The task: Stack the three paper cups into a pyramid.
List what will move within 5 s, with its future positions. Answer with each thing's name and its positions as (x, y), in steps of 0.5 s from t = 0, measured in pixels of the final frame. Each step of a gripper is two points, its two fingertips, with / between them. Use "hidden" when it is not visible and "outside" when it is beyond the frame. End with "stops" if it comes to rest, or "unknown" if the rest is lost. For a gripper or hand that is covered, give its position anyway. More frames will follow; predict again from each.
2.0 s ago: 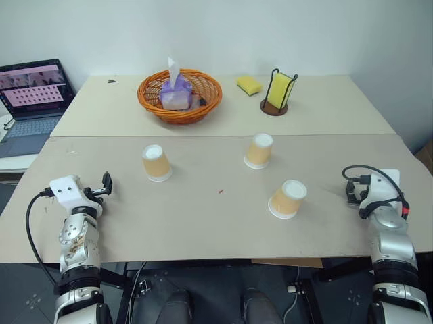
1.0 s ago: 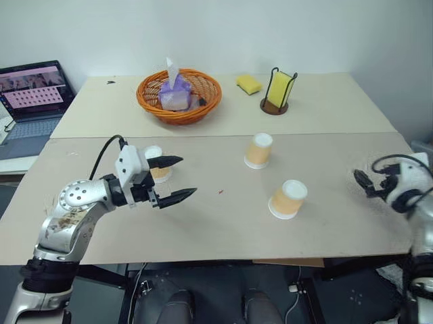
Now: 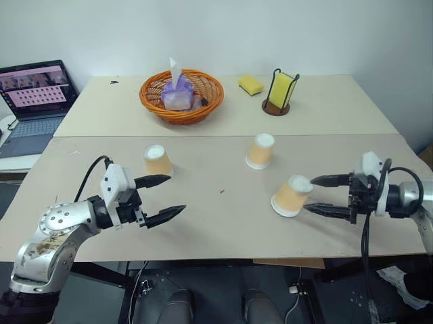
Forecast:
tan paper cup: (292, 196) (293, 195) (284, 202) (282, 203) (281, 203) (281, 203) (281, 202) (250, 170) (204, 175) (200, 176) (200, 177)
left gripper: (171, 177)/(187, 205) (170, 173)/(186, 200) (168, 165)/(184, 193) (167, 160)/(183, 188) (167, 159)/(183, 186) (164, 157)/(181, 182) (163, 157)/(181, 182) (163, 159)/(181, 184) (162, 164)/(181, 189) (158, 165)/(178, 188) (160, 162)/(180, 185)
right gripper: (309, 181)/(302, 206) (310, 178)/(303, 202) (298, 176)/(292, 203) (311, 187)/(304, 209) (297, 184)/(287, 205) (288, 183)/(277, 203) (286, 183)/(276, 199) (253, 147)/(245, 171) (200, 153)/(194, 172) (198, 155)/(191, 174) (219, 124)/(212, 146)

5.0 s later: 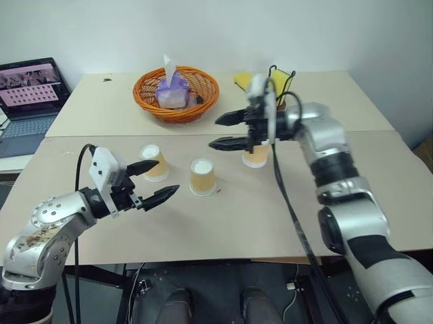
tan paper cup: (254, 149) (254, 149) (254, 149) (253, 148) (252, 147) (252, 147) (260, 165) (242, 185) (231, 179) (223, 176) (223, 176)
right gripper: (214, 122)/(208, 145) (278, 147)/(260, 158) (280, 148)/(258, 158) (269, 136)/(248, 145) (263, 130)/(241, 139) (261, 129)/(243, 137) (269, 145)/(255, 162) (244, 165)/(236, 185) (231, 160)/(224, 179) (222, 157)/(215, 176) (220, 155)/(213, 175)

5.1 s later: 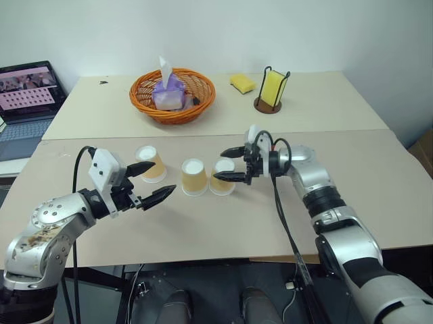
tan paper cup: (151, 164) (158, 163) (158, 163) (160, 161) (162, 160) (168, 150) (195, 119) (203, 132) (211, 144) (214, 148) (213, 149)
left gripper: (156, 163)/(177, 185) (138, 161)/(166, 176) (123, 163)/(151, 169) (138, 152)/(164, 160) (151, 145)/(175, 155) (157, 133)/(176, 141) (185, 97)/(200, 111) (197, 109)/(209, 125) (208, 122)/(219, 139) (212, 125)/(221, 143) (214, 124)/(220, 143)
right gripper: (220, 155)/(212, 175) (244, 130)/(236, 157) (267, 133)/(256, 155) (271, 132)/(258, 154) (272, 132)/(258, 154) (273, 134)/(259, 156) (278, 146)/(261, 163) (285, 148)/(267, 164) (293, 151)/(272, 165) stops

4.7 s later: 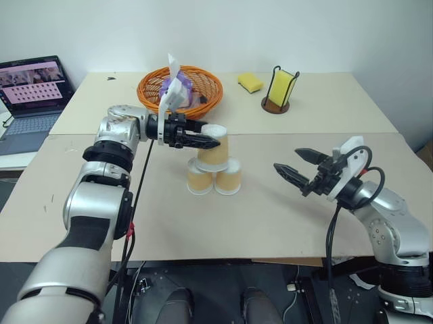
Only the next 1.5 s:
left gripper: (211, 125)/(221, 144) (215, 124)/(220, 142) (172, 91)/(187, 100) (115, 78)/(140, 76)

